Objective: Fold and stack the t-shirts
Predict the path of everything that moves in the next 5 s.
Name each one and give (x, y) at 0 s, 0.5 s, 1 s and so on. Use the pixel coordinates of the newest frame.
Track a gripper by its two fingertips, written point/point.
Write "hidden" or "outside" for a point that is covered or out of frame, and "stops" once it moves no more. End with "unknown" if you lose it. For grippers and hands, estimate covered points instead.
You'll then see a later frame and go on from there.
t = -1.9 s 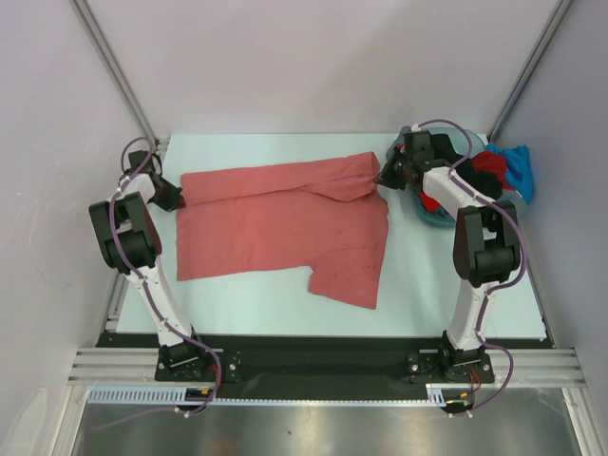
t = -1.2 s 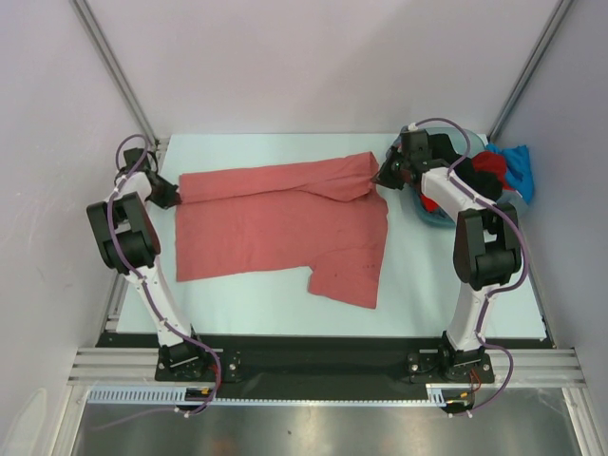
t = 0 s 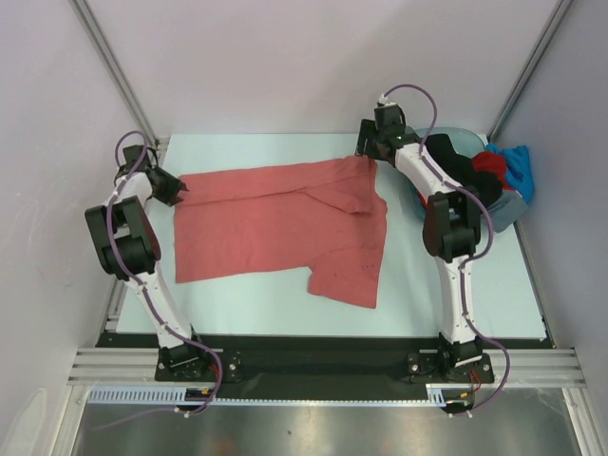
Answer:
robot's left gripper: (183, 198)/(187, 191) (192, 200)/(195, 193) (189, 201)/(193, 194) (207, 225)/(217, 213) (239, 249)/(250, 240) (237, 253)/(249, 244) (238, 257)/(249, 249) (238, 260)/(250, 252) stops
robot's right gripper: (359, 152)/(379, 155) (364, 163)/(375, 165) (373, 162)/(381, 163) (350, 164)/(371, 167) (347, 231)/(352, 231) (348, 218)/(353, 217) (344, 160)/(353, 161) (330, 178)/(345, 181) (326, 182)/(341, 186) (320, 179)/(331, 183) (323, 188)/(328, 191)

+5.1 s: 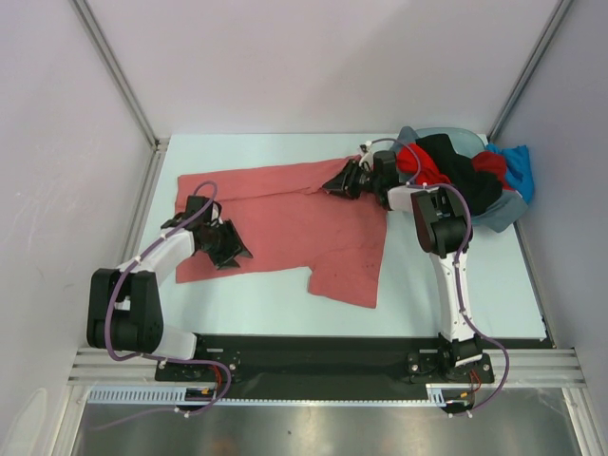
robot's left gripper: (239, 264)/(251, 256) (240, 264)/(252, 255) (242, 266)/(253, 258) (266, 251)/(275, 244) (308, 215)/(316, 208) (316, 212)/(321, 207) (322, 210)/(324, 209) (322, 212)/(323, 211) (322, 211)/(322, 211) (320, 214)/(320, 214) (316, 218)/(316, 218)
robot's right gripper: (324, 187)/(327, 190) (326, 185)/(326, 185) (302, 208)/(310, 220) (355, 182)/(365, 187) (366, 205)/(378, 209) (370, 200)/(382, 203) (365, 205)/(375, 206) (365, 199)/(375, 198) (364, 200)/(364, 200) (366, 194)/(366, 194) (368, 199)/(368, 199)

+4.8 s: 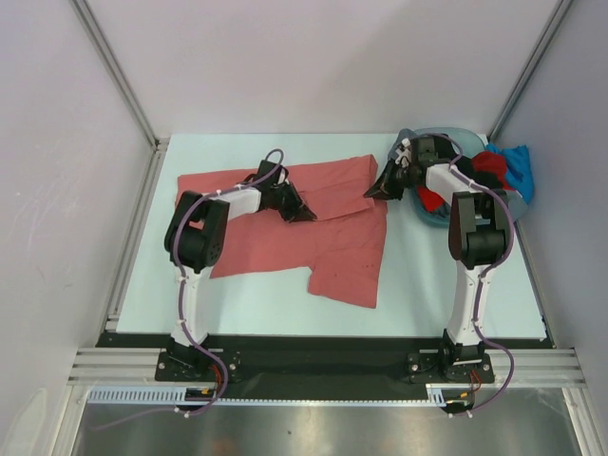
robot's left gripper: (316, 217)/(316, 217) (314, 221)/(314, 221) (277, 215)/(287, 209) (213, 206)/(220, 198) (202, 242)/(211, 232) (179, 294)/(185, 284) (174, 291)/(182, 278) (176, 283)/(179, 278) (179, 278)/(179, 278) stops
robot's right gripper: (366, 196)/(366, 196) (369, 207)/(371, 208) (362, 168)/(373, 169) (364, 168)/(369, 169) (373, 163)/(383, 166) (337, 166)/(362, 170) (352, 248)/(377, 250) (369, 252)/(394, 257) (376, 283)/(384, 285) (366, 277)/(379, 281) (375, 280)/(375, 280)

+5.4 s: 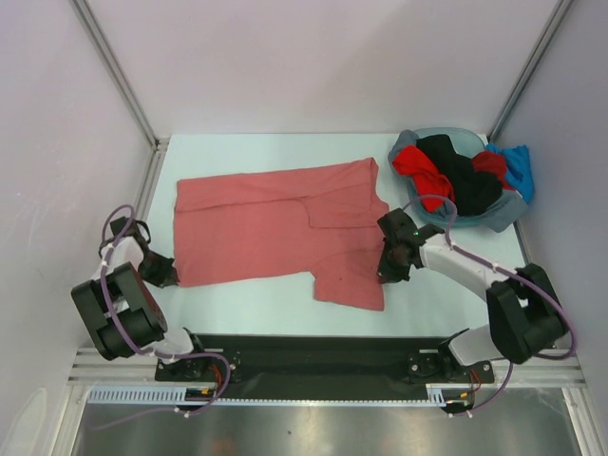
salmon pink t-shirt: (290, 229) (293, 241) (290, 229) (287, 215) stops
robot's left gripper: (176, 282)/(176, 282) (174, 291)/(174, 291) (171, 257)/(171, 257) (177, 229)/(177, 229) (179, 225)/(179, 225) (177, 226)/(177, 226) (178, 229)/(178, 229) (178, 229)/(178, 229) (178, 229)/(178, 229) (164, 226)/(173, 214) (227, 231)/(234, 225)
robot's right gripper: (382, 280)/(382, 280) (393, 292)/(393, 292) (384, 221)/(384, 221) (377, 198)/(377, 198) (377, 195)/(377, 195) (373, 194)/(373, 194) (371, 194)/(371, 194) (369, 193)/(369, 193) (369, 192)/(369, 192) (365, 187)/(377, 191) (316, 197)/(320, 198)

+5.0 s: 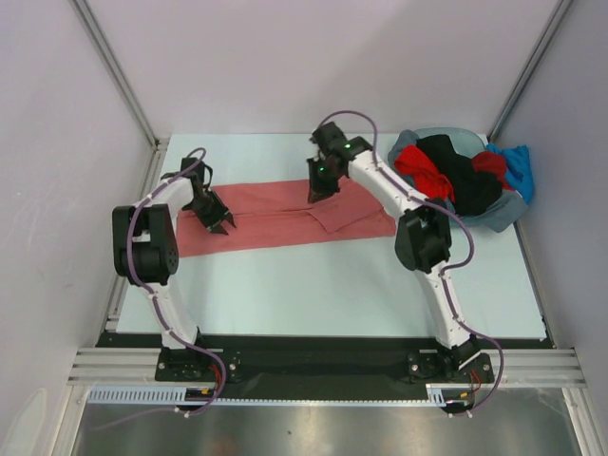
salmon pink t-shirt: (287, 213) (287, 213) (287, 213) (287, 213) (287, 213) (287, 213) (283, 208) (279, 199) stops
robot's left gripper: (228, 232)/(234, 227) (226, 236)/(232, 231) (225, 239)/(231, 233) (209, 236)/(220, 228) (208, 239)/(220, 230) (211, 242)/(222, 233) (209, 239)/(220, 230) (196, 224)/(211, 215) (175, 214)/(194, 204) (209, 217)/(227, 212) (223, 200)/(223, 200)
robot's right gripper: (311, 201)/(313, 201) (299, 216)/(299, 216) (303, 208)/(303, 208) (300, 200)/(310, 203) (345, 208)/(369, 219) (371, 222)/(391, 241) (376, 211)/(377, 211) (371, 164)/(375, 166) (361, 179)/(385, 189) (342, 188)/(354, 192) (325, 191)/(328, 192)

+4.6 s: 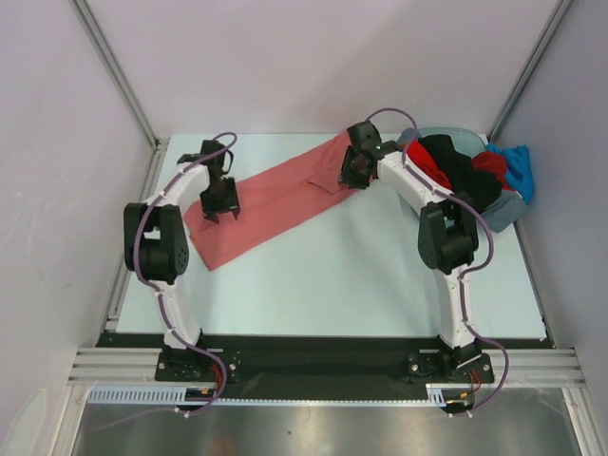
salmon pink t-shirt: (279, 199) (279, 199) (279, 199) (279, 201) (281, 208) (277, 214) (275, 216) (276, 217) (284, 227) (305, 248) (316, 252)
robot's left gripper: (218, 221)/(234, 217) (224, 198)/(224, 198) (227, 209)/(227, 209) (229, 218)/(229, 218) (237, 236)/(237, 236) (220, 235)/(220, 235) (206, 218)/(206, 218) (190, 229)/(190, 229) (199, 238)/(199, 238) (236, 250)/(236, 250) (261, 228)/(261, 228)
robot's right gripper: (340, 184)/(349, 187) (326, 196)/(329, 197) (332, 196)/(333, 196) (330, 206)/(332, 206) (299, 213)/(303, 214) (260, 229)/(261, 229) (244, 251)/(244, 251) (252, 261)/(252, 261) (277, 276)/(277, 276) (326, 299)/(326, 299) (360, 242)/(360, 242)

